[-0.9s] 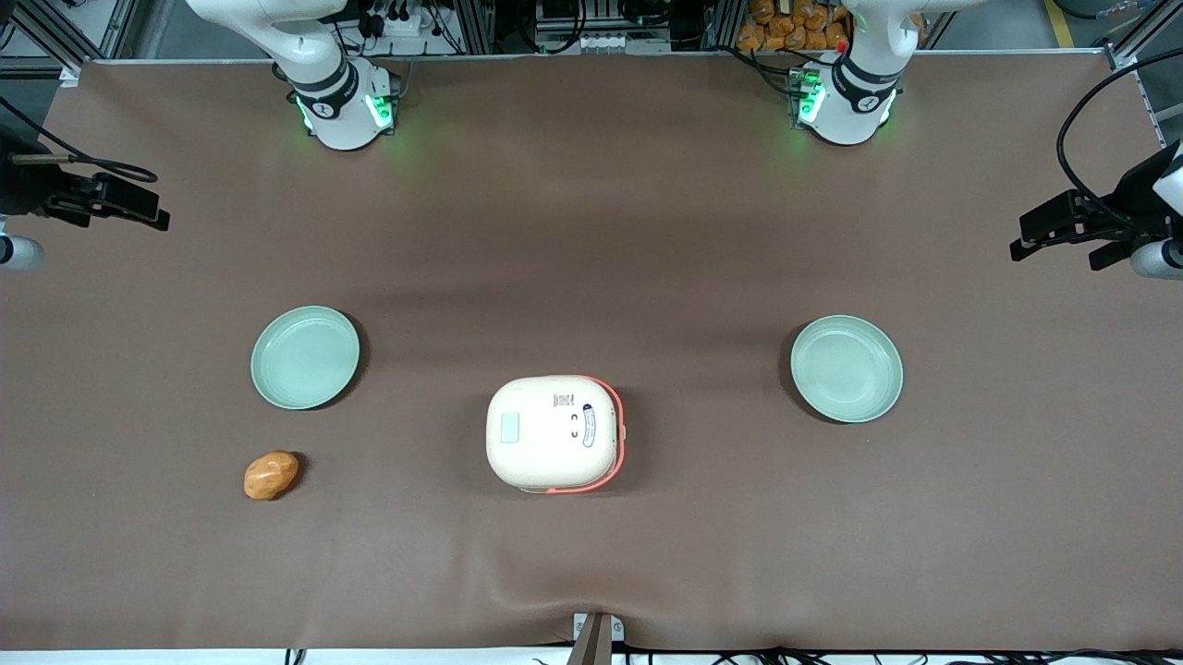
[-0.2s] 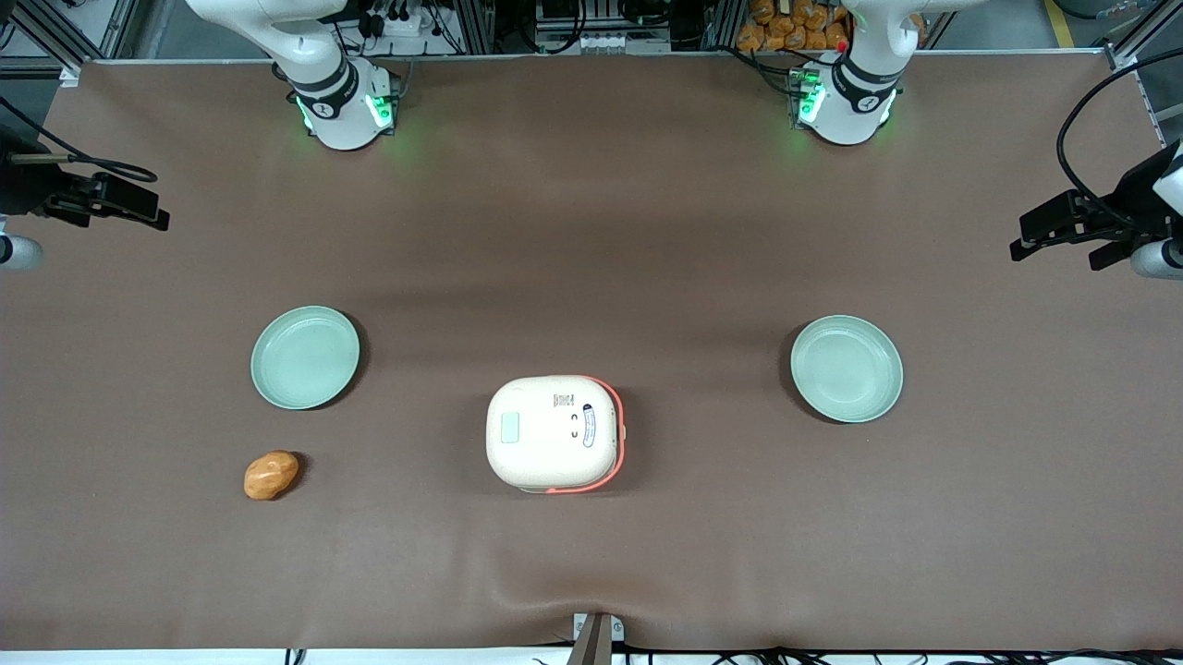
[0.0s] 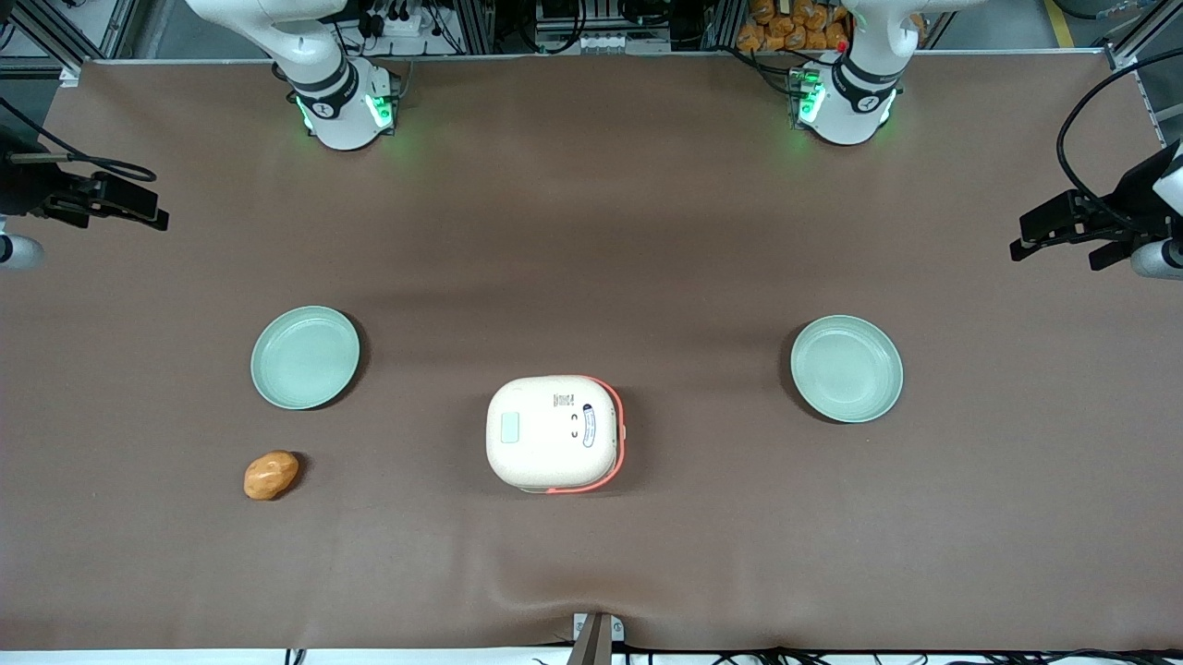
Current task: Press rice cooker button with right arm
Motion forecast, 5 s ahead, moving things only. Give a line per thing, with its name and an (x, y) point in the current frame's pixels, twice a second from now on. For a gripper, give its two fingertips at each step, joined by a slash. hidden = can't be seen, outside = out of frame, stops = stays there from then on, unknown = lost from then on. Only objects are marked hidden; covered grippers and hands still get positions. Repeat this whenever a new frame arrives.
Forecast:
white rice cooker lid: (553, 432) (553, 432) (553, 432) (553, 432) (553, 432) (553, 432) (553, 432) (553, 432) (553, 432) (551, 431) (584, 417)
left gripper: (166, 227)/(168, 216) (215, 238)/(217, 227) (288, 271)/(290, 261) (394, 337)/(397, 328) (465, 384)/(469, 376) (482, 401)/(486, 393) (499, 418)/(503, 410) (511, 429)/(514, 422) (512, 430)/(516, 423) (517, 429)/(521, 421) (496, 397)/(500, 388)

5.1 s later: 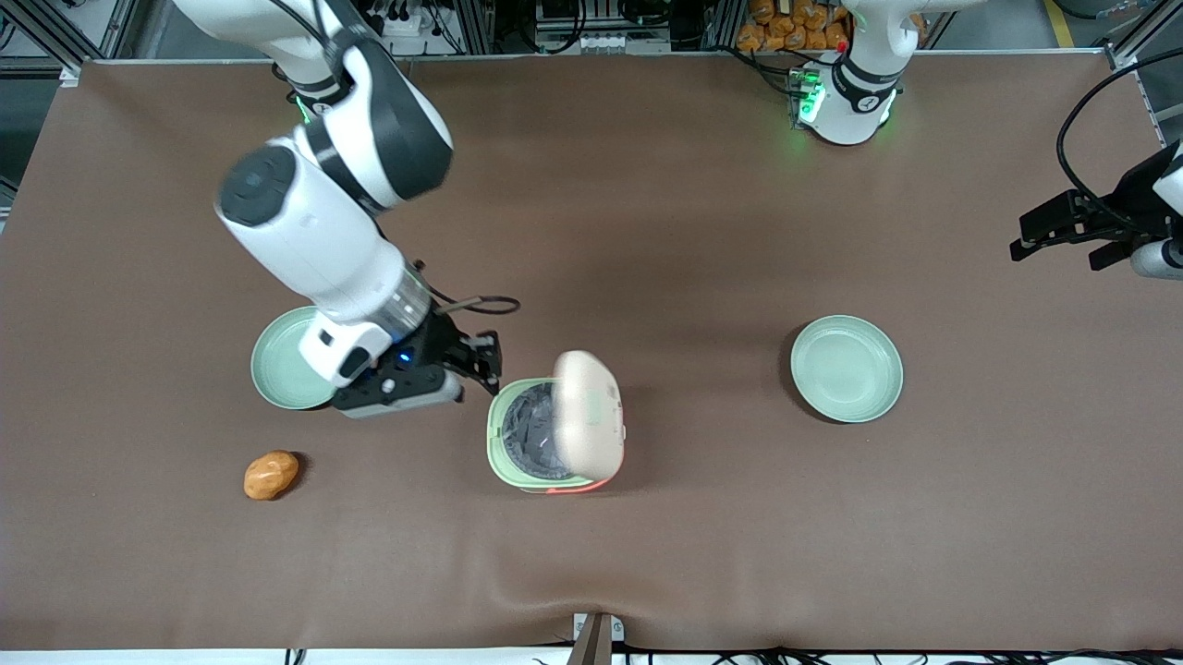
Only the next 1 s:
left gripper: (494, 393)/(497, 384) (368, 326)/(371, 316) (243, 258)/(245, 247)

